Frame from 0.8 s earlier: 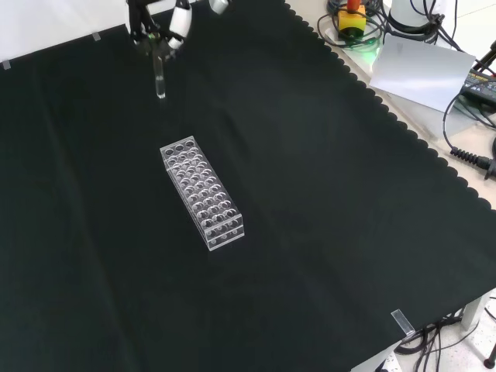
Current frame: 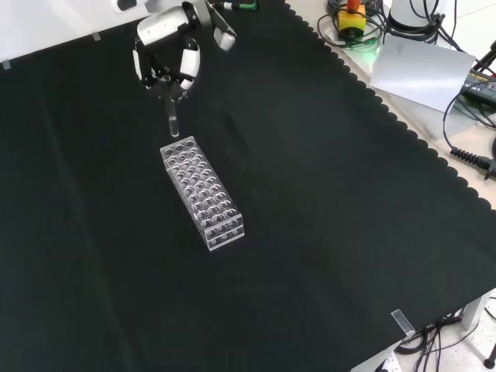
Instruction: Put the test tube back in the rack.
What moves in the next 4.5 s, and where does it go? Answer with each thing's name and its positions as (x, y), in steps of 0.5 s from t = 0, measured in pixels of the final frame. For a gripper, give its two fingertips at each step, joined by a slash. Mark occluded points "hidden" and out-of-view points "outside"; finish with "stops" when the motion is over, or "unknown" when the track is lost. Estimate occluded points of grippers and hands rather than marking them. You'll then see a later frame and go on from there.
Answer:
clear test tube: (171, 108) (171, 119) (172, 130) (171, 139) (168, 143) (169, 149) (173, 157) (177, 162) stops
white and black robot gripper: (161, 91)/(177, 94) (162, 104)/(177, 107) (162, 117)/(177, 120) (161, 126)/(175, 129) (158, 130)/(173, 133) (158, 137)/(173, 139) (163, 145)/(177, 148) (167, 152)/(181, 154) (144, 149)/(183, 149) (119, 145)/(182, 142)

